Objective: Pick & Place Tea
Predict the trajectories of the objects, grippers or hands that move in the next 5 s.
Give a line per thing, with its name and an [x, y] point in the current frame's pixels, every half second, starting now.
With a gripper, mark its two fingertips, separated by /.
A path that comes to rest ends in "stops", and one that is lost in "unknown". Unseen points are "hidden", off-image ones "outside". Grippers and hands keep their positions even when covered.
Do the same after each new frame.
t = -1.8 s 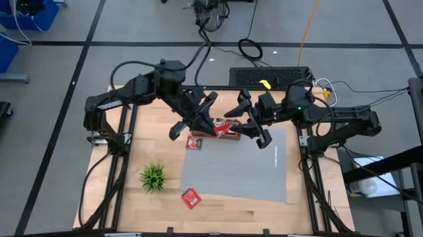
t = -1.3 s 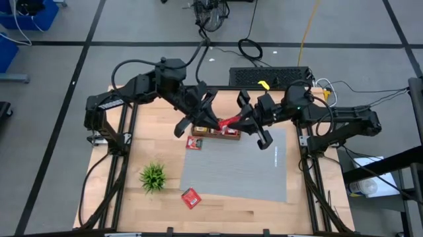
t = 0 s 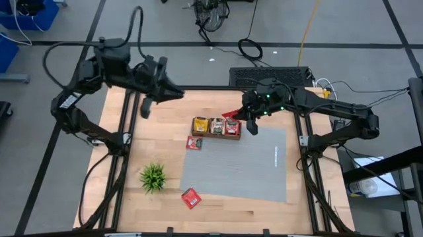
red tea packet: [232, 115] [232, 115] [233, 119] [231, 123] [231, 128] stops
robot's left gripper: [187, 92]/[186, 95] [190, 117]/[190, 120] [181, 125]/[181, 128] [180, 134]/[179, 136] [179, 137]/[179, 139] [179, 138]/[178, 140] [179, 137]/[178, 139] [179, 140]/[177, 144] [175, 148]/[176, 153] [180, 178]/[184, 182] [189, 190]/[193, 194]
robot's right gripper: [232, 114]/[232, 114] [231, 113]/[231, 113] [232, 117]/[232, 117] [232, 123]/[232, 123] [232, 130]/[232, 130] [232, 130]/[232, 127] [229, 124]/[230, 116] [222, 117]/[224, 107] [223, 120]/[225, 111] stops

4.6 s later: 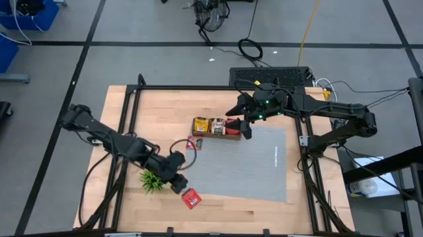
robot's left gripper: [183, 183]/[187, 187] [190, 190]/[194, 194] [192, 194]/[197, 198] [193, 198]/[198, 202] [192, 201]/[198, 206] [192, 203]/[193, 204] [192, 202]/[192, 202] [190, 190]/[190, 191] [191, 196]/[192, 197] [185, 191]/[189, 197] [178, 188]/[181, 192]

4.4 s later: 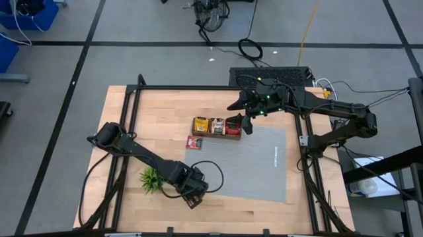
red tea packet: hidden hidden hidden hidden [191, 198] hidden hidden hidden hidden hidden [205, 161]
robot's left gripper: [186, 190]/[189, 195] [177, 188]/[180, 192] [192, 185]/[192, 191] [192, 190]/[188, 194] [198, 192]/[188, 200] [198, 190]/[189, 197] [199, 193]/[189, 200] [192, 195]/[185, 200] [190, 196]/[189, 197] [203, 185]/[202, 186] [211, 159]/[211, 160]

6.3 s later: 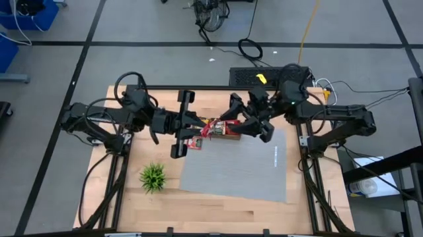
red tea packet: [208, 128] [208, 128] [213, 127] [215, 127] [217, 127] [220, 120] [224, 113] [230, 111] [233, 113] [232, 119] [231, 126]
robot's left gripper: [209, 130]/[208, 131] [209, 129]/[209, 131] [215, 127]/[215, 128] [214, 124]/[214, 125] [211, 110]/[211, 119] [204, 104]/[202, 120] [206, 111]/[203, 126] [206, 112]/[203, 127] [206, 113]/[203, 127] stops
robot's right gripper: [235, 125]/[225, 115] [226, 124]/[216, 115] [229, 128]/[218, 118] [224, 125]/[221, 122] [225, 124]/[225, 124] [227, 122]/[227, 122] [236, 105]/[236, 105] [238, 104]/[238, 104] [238, 111]/[238, 111] [235, 122]/[235, 122] [239, 127]/[239, 127]

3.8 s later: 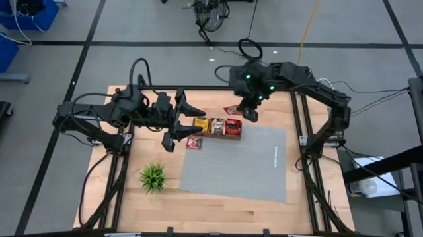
red tea packet: [233, 110] [232, 117] [231, 123] [231, 127] stops
robot's left gripper: [206, 113]/[203, 127] [207, 114]/[205, 128] [208, 115]/[205, 129] [208, 115]/[205, 129] [208, 117]/[204, 131] [208, 116]/[205, 129] [208, 116]/[207, 129] [206, 117]/[207, 130] [188, 119]/[189, 130] [182, 120]/[183, 130] [189, 129]/[187, 139]
robot's right gripper: [237, 107]/[237, 107] [234, 118]/[234, 118] [239, 128]/[239, 128] [238, 125]/[238, 125] [237, 125]/[237, 121] [240, 124]/[240, 117] [228, 108]/[230, 101] [225, 117]/[226, 109] [227, 124]/[226, 115] stops

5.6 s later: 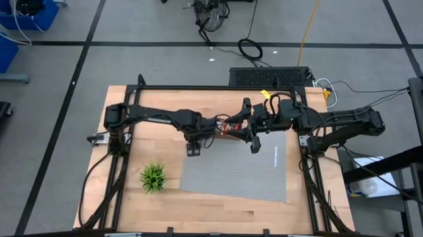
robot's left gripper: [193, 137]/[194, 146] [191, 142]/[193, 150] [195, 138]/[198, 146] [196, 145]/[197, 147] [197, 147]/[197, 148] [196, 147]/[196, 148] [188, 143]/[192, 146] [183, 137]/[196, 141] [182, 142]/[192, 144] [184, 143]/[189, 144] [187, 143]/[187, 143]

